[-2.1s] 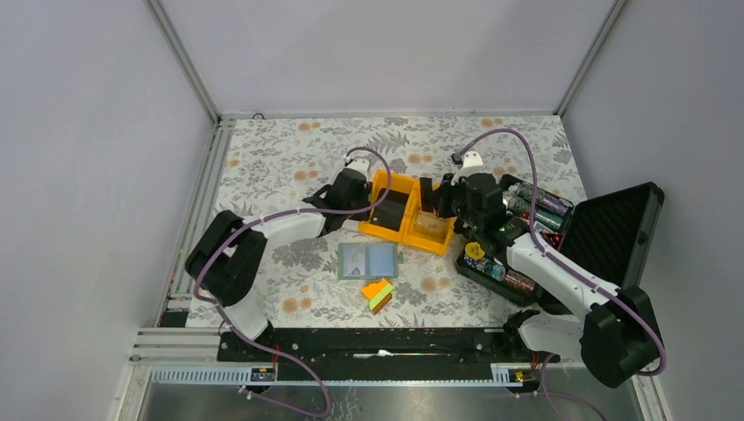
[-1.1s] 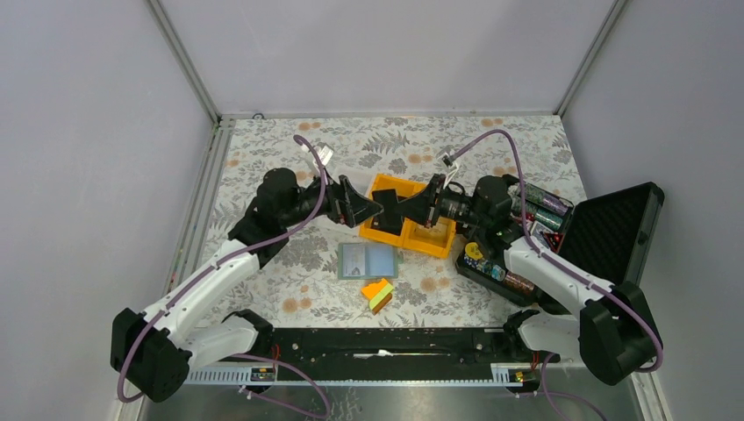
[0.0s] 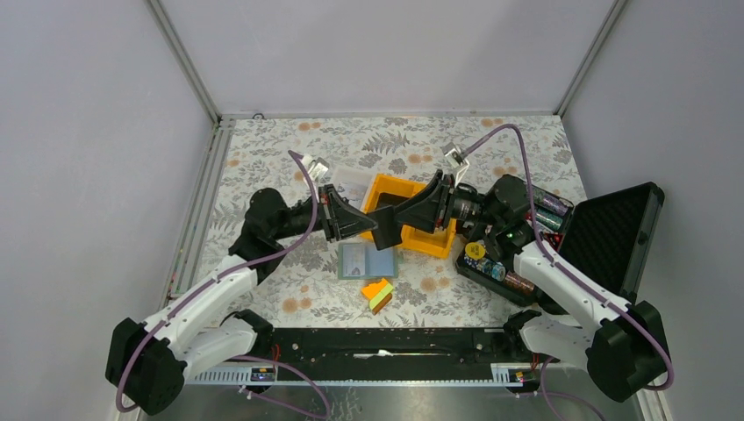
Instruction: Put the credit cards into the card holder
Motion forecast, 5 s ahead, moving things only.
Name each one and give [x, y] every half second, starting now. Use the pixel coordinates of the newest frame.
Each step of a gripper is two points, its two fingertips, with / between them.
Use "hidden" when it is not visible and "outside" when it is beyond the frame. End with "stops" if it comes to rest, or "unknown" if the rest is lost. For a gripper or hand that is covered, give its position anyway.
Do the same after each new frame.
robot's right gripper: [394, 217]/[395, 209] [394, 212]/[394, 210] [395, 216]/[394, 213] [394, 217]/[393, 215] [394, 218]/[393, 214] [395, 218]/[394, 215] [394, 219]/[394, 217] [392, 220]/[392, 219] [390, 221]/[389, 219] [389, 225]/[388, 223] [387, 231]/[386, 226]

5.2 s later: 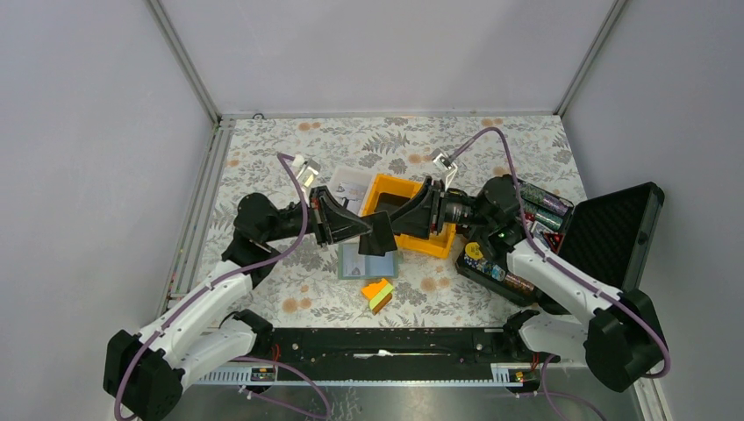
black credit card: [379, 233] [385, 215] [385, 214] [383, 212] [380, 208] [380, 206] [379, 207] [380, 208] [382, 208] [382, 217] [376, 241]
black credit card: [373, 235] [371, 221] [373, 221] [373, 216] [374, 209] [375, 209] [375, 209] [374, 209] [370, 210] [359, 215] [343, 234]
robot's left gripper: [373, 225]/[373, 226] [368, 211]/[368, 212] [372, 211]/[372, 212] [372, 210]/[373, 211] [373, 213]/[376, 217] [372, 216]/[373, 217] [371, 219]/[371, 219] [370, 216]/[370, 216] [367, 218]/[368, 218] [355, 219]/[356, 219] [339, 250]/[339, 250]
robot's right gripper: [387, 227]/[387, 219] [393, 221]/[397, 209] [383, 224]/[385, 220] [381, 219]/[381, 219] [382, 212]/[382, 212] [384, 212]/[384, 212] [383, 215]/[384, 214] [383, 215]/[384, 214] [384, 217]/[384, 217] [391, 215]/[391, 215] [376, 254]/[376, 254]

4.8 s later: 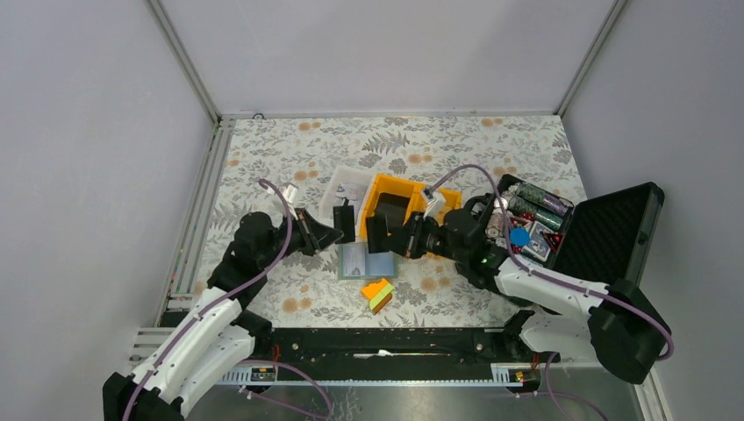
black credit card: [377, 234] [374, 256] [373, 259] [372, 259] [371, 258] [368, 258] [362, 257] [357, 259] [353, 260] stops
black credit card: [344, 223] [342, 256] [339, 258] [339, 256] [339, 255] [338, 254] [339, 248] [339, 246] [332, 245] [320, 251] [313, 256]
blue-green card holder: [367, 261] [367, 261] [366, 261] [365, 261] [364, 261] [363, 261] [359, 258] [353, 260] [349, 261] stops
robot's left gripper: [341, 232]/[342, 232] [339, 261]/[340, 261] [338, 264]/[338, 264] [336, 261]/[337, 261] [336, 261]/[337, 261] [337, 259]/[337, 259] [338, 254]/[338, 254] [338, 251]/[339, 251] [337, 249]/[337, 249] [315, 253]/[315, 253] [311, 262]/[311, 261]
robot's right gripper: [381, 241]/[381, 241] [376, 262]/[376, 262] [375, 267]/[375, 267] [372, 265]/[372, 265] [370, 264]/[370, 264] [369, 265]/[369, 265] [364, 263]/[364, 263] [358, 267]/[358, 267] stops

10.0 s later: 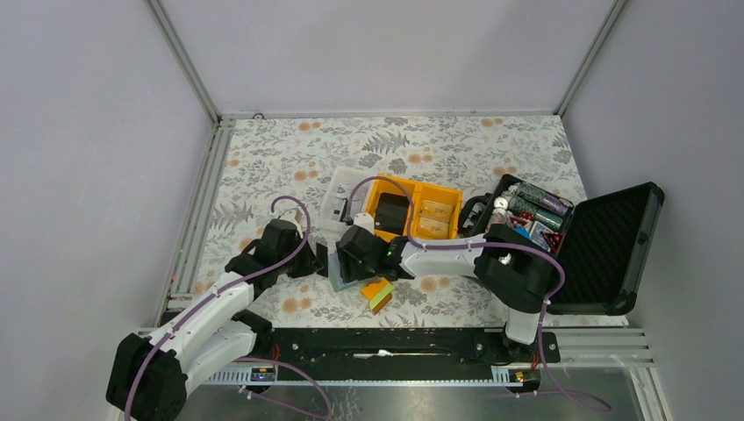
black credit card: [322, 259] [322, 259] [322, 260] [324, 264] [325, 268] [325, 268] [325, 269] [324, 267] [321, 265] [323, 246] [343, 254]
robot's left gripper: [320, 265]/[321, 265] [320, 264]/[321, 264] [320, 264]/[321, 264] [319, 267]/[320, 267] [324, 275]/[325, 275] [324, 275]/[325, 275] [323, 274]/[324, 273] [324, 273]/[324, 272] [320, 269]/[320, 269] [327, 248]/[328, 247] [348, 259]/[349, 259]
robot's right gripper: [342, 274]/[361, 269] [347, 274]/[371, 263] [347, 269]/[371, 255] [358, 267]/[378, 257] [358, 270]/[371, 263] [357, 272]/[371, 265] [361, 269]/[374, 263] [347, 277]/[359, 271] [340, 276]/[360, 267] [375, 255]/[396, 248] [395, 259]/[397, 259]

